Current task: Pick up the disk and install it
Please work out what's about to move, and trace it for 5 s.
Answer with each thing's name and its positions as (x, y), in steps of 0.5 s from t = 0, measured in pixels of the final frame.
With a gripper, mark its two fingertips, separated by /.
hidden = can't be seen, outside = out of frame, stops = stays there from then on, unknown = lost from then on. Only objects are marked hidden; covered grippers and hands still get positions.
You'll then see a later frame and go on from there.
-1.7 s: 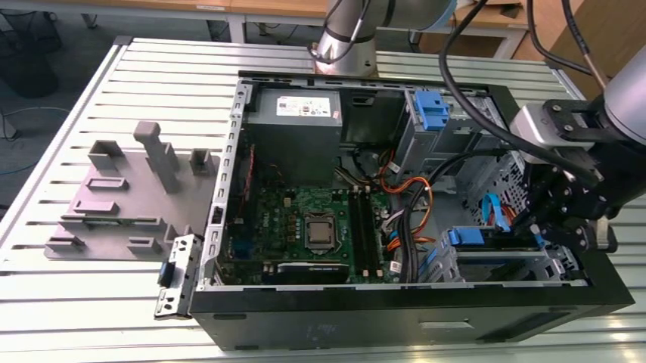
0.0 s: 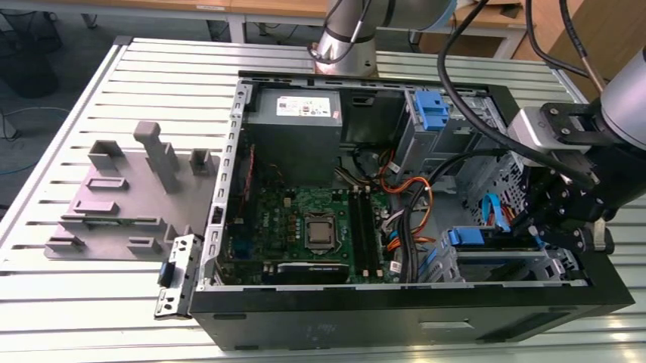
gripper: (523, 229)/(525, 233) (523, 228)/(525, 234) (521, 223)/(527, 239) (521, 223)/(527, 239) (524, 221)/(530, 236) (528, 216)/(534, 232) (531, 213)/(537, 229) (530, 213)/(537, 229) (524, 213)/(530, 229) stops

